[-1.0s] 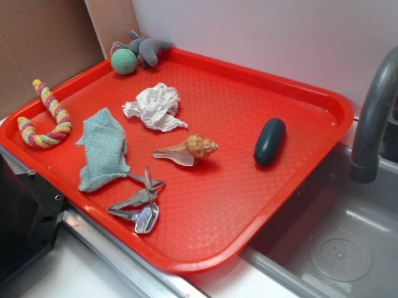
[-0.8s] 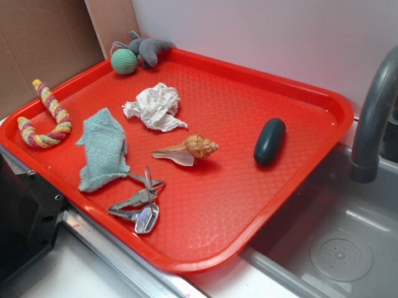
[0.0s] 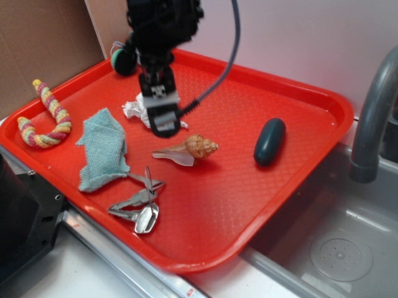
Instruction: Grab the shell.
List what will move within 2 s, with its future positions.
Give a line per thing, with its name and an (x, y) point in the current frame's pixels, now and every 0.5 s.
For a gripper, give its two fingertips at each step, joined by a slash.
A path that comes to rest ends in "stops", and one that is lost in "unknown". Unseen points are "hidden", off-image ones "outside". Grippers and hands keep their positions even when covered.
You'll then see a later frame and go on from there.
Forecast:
orange spiral seashell: (187, 150) (187, 150) (187, 151) (152, 138) (65, 64)
robot's right gripper: (169, 100)/(175, 133) (202, 136)/(191, 171) (221, 160)/(213, 190) (196, 142)/(191, 163) (103, 61)/(108, 75)

